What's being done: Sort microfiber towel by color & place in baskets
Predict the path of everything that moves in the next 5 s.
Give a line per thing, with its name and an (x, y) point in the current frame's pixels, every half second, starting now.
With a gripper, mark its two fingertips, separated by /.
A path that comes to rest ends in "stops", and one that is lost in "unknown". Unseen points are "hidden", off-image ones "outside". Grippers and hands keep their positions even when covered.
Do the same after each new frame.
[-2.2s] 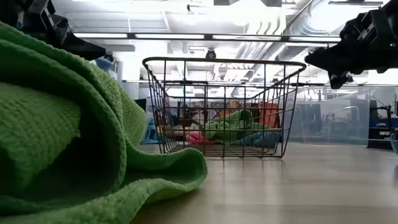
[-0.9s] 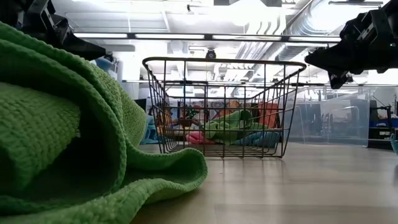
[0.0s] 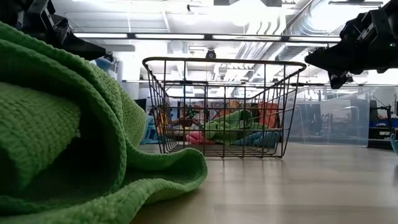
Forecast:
robot's left gripper: (105, 46)/(105, 46) (105, 46)/(105, 46) (105, 46)/(105, 46) (105, 45)/(105, 45) (105, 39)/(105, 39) (101, 9)/(101, 9) outside outside outside outside outside
robot's right gripper: (304, 62)/(304, 62) (304, 62)/(304, 62) (304, 60)/(304, 60) (302, 48)/(302, 48) (302, 44)/(302, 44) outside outside outside outside outside outside

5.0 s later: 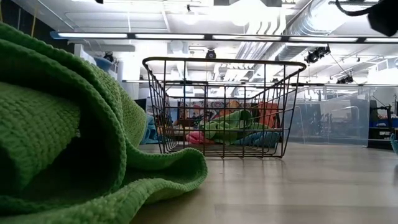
green microfiber towel: hidden hidden hidden hidden hidden (341, 11) (283, 11) (244, 11) (241, 19) (244, 23) (244, 21)

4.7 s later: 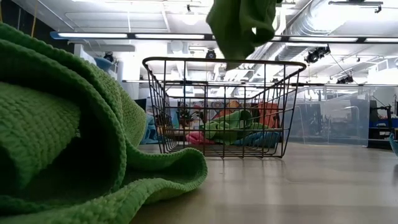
green microfiber towel: (242, 22) (245, 21) (270, 49) (296, 77) (322, 103) (330, 116) (326, 120) (327, 123) (329, 125) stops
robot's right gripper: outside outside (273, 29)/(273, 29) (301, 52)/(301, 52) (330, 80)/(330, 80) (324, 86)/(324, 86) (313, 102)/(313, 102) (311, 108)/(311, 108) (314, 115)/(314, 115) (325, 111)/(321, 111) (322, 94)/(319, 93)

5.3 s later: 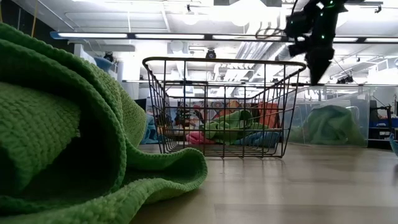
green microfiber towel: (231, 127) (231, 127) (231, 127) (231, 127) (231, 127) (231, 127) (230, 123) (227, 117) (225, 101) (224, 72) (223, 42)
robot's right gripper: (311, 85)/(310, 86) (261, 53)/(265, 60) (235, 14)/(237, 24) (225, 44)/(232, 52) (225, 91)/(234, 93) (229, 118)/(238, 118) (229, 119)/(236, 119) (229, 112)/(229, 112) (217, 47)/(217, 47) outside outside

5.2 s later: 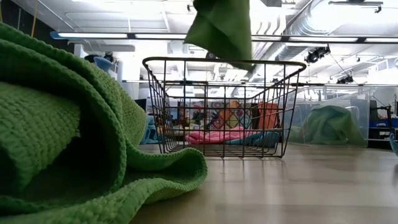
green microfiber towel: (223, 30) (265, 36) (297, 44) (300, 59) (307, 75) (316, 92) (320, 105) (322, 112) stops
robot's right gripper: outside outside outside (309, 11)/(309, 11) (304, 28)/(304, 28) (309, 58)/(309, 58) (305, 77)/(305, 77) (312, 97)/(312, 97) (321, 113)/(321, 113) (320, 114)/(320, 114) (312, 106)/(313, 105)

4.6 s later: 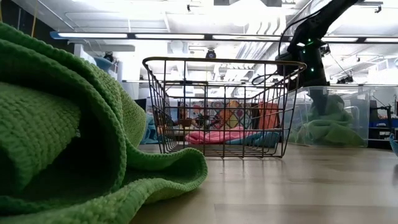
robot's right gripper: (321, 114)/(322, 114) (309, 103)/(312, 102) (289, 80)/(294, 82) (302, 92)/(302, 92) (309, 90)/(309, 90) (302, 90)/(302, 90) (305, 102)/(305, 102) (316, 97)/(316, 97) (322, 116)/(322, 116) (317, 111)/(317, 111) (281, 70)/(281, 70)

